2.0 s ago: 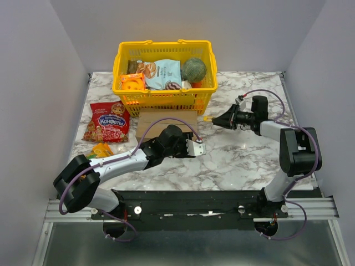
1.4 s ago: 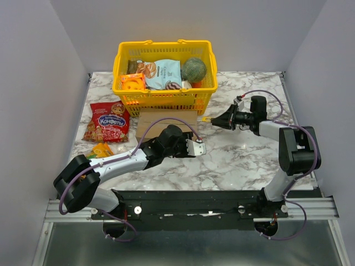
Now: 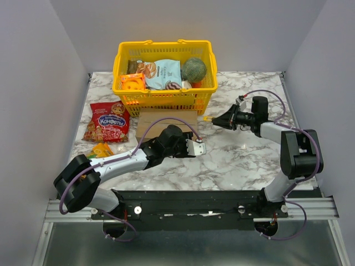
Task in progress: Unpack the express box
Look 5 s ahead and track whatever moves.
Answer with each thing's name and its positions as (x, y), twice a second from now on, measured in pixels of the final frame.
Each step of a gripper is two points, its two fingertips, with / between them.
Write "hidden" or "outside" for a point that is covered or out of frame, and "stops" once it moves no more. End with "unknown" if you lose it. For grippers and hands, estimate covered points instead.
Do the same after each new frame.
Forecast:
robot's right gripper: (213, 122)/(213, 123) (213, 123)/(213, 124) (213, 122)/(213, 123) (212, 122)/(212, 123) (211, 124)/(212, 125) (213, 121)/(213, 122) (213, 120)/(213, 121) (213, 121)/(213, 122) (212, 122)/(212, 123) (212, 125)/(212, 126) (212, 129)/(212, 130)

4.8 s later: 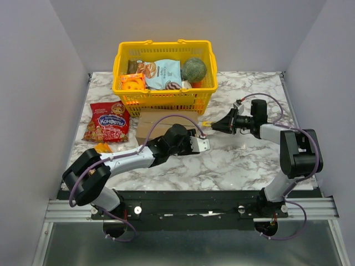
yellow utility knife: (215, 125) (216, 128) (217, 132) (218, 135) (217, 129) (217, 127) (216, 127) (216, 127) (216, 130) (217, 133) (217, 139)
robot's right gripper: (212, 127)/(212, 128) (212, 130)/(213, 131) (213, 134)/(213, 135) (213, 139)/(213, 140) (212, 128)/(213, 129) (212, 128)/(213, 129) (212, 128)/(212, 129) (211, 129)/(212, 130) (211, 133)/(212, 133) (212, 136)/(212, 137) (212, 143)/(212, 144)

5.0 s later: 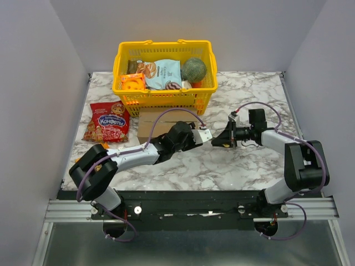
brown cardboard box: (168, 127) (168, 127) (168, 127) (168, 127) (168, 127) (172, 130) (186, 140) (184, 140) stops
yellow utility knife: (217, 139) (231, 126) hidden (265, 148) stops
robot's left gripper: (188, 130)/(192, 139) (185, 135)/(189, 146) (161, 132)/(168, 144) (148, 132)/(156, 145) (127, 129)/(134, 132) (131, 133)/(137, 137) (162, 157)/(163, 165) (166, 126)/(174, 139) (163, 130)/(174, 138) (164, 141)/(172, 151) (143, 127)/(153, 134)
robot's right gripper: (212, 143)/(212, 144) (220, 133)/(221, 133) (252, 134)/(254, 133) (241, 147)/(254, 132) (221, 123)/(223, 120) (204, 128)/(205, 125) (212, 124)/(219, 114) (211, 132)/(219, 125) (214, 152)/(220, 146) (207, 147)/(213, 140) (205, 142)/(211, 134)

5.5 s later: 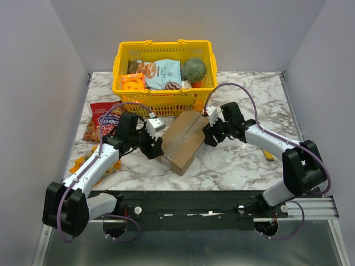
brown cardboard box: (183, 142) (183, 142) (183, 142) (183, 142) (182, 142) (180, 141) (176, 140) (174, 142) (180, 149) (183, 153) (185, 152)
robot's left gripper: (157, 143)/(164, 153) (154, 128)/(164, 136) (165, 125)/(176, 133) (169, 127)/(182, 137) (171, 128)/(184, 138) (173, 128)/(179, 134) (171, 126)/(171, 126) (167, 123)/(167, 123) (175, 128)/(175, 128) (177, 129)/(177, 129) (177, 126)/(177, 126)
robot's right gripper: (205, 142)/(211, 134) (207, 136)/(215, 128) (198, 135)/(204, 128) (196, 136)/(202, 130) (196, 136)/(202, 130) (195, 137)/(201, 131) (193, 138)/(199, 131) (195, 144)/(202, 133) (200, 153)/(194, 134) (200, 167)/(189, 153) (202, 165)/(193, 148)

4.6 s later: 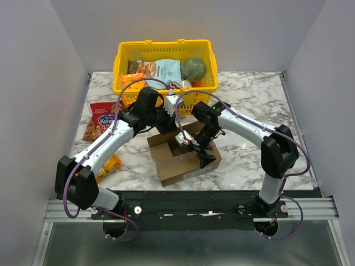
brown cardboard box: (184, 154) (185, 152) (185, 151) (185, 151) (187, 153) (188, 154) (190, 152) (192, 152) (194, 154) stops
blue packet: hidden hidden hidden hidden hidden (199, 166) (201, 164) (202, 164) (205, 166) stops
robot's left gripper: (177, 129)/(177, 129) (177, 125)/(177, 125) (177, 124)/(177, 124) (175, 126)/(175, 126) (177, 126)/(177, 126) (177, 124)/(177, 124) (180, 125)/(180, 125) (185, 127)/(185, 127) (185, 127)/(185, 127) (188, 129)/(188, 129) (188, 130)/(188, 130)
robot's right gripper: (201, 168)/(190, 154) (203, 166)/(194, 149) (198, 164)/(192, 145) (191, 163)/(185, 148) (205, 175)/(198, 160) (210, 182)/(206, 171) (208, 176)/(206, 155) (199, 153)/(195, 134) (211, 170)/(205, 150) (200, 145)/(195, 126) (204, 158)/(195, 145)

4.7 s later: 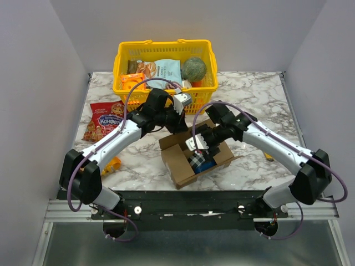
brown cardboard box: (196, 154) (196, 155) (197, 155) (197, 155) (195, 156) (193, 156) (191, 155) (191, 154) (192, 158) (194, 162) (194, 160)
plaid glasses case: (198, 158) (199, 159) (200, 158) (198, 149) (228, 128) (249, 122) (250, 126) stops
blue packet: (206, 166) (207, 167) (207, 167) (207, 167) (206, 167) (204, 167) (202, 167) (200, 167) (201, 172) (202, 178) (202, 161)
robot's left gripper: (188, 129)/(188, 129) (188, 130)/(188, 130) (187, 130)/(187, 130) (187, 130)/(187, 130) (184, 131)/(184, 131) (179, 132)/(179, 132) (179, 130)/(179, 130) (181, 127)/(181, 127) (185, 131)/(185, 131) (185, 133)/(185, 133) (184, 135)/(184, 135)
robot's right gripper: (202, 154)/(194, 139) (206, 160)/(197, 148) (203, 161)/(196, 152) (202, 153)/(195, 141) (219, 125)/(223, 112) (244, 127)/(254, 124) (231, 109)/(244, 101) (209, 165)/(207, 149) (207, 170)/(201, 154) (208, 180)/(201, 171) (203, 175)/(200, 170)

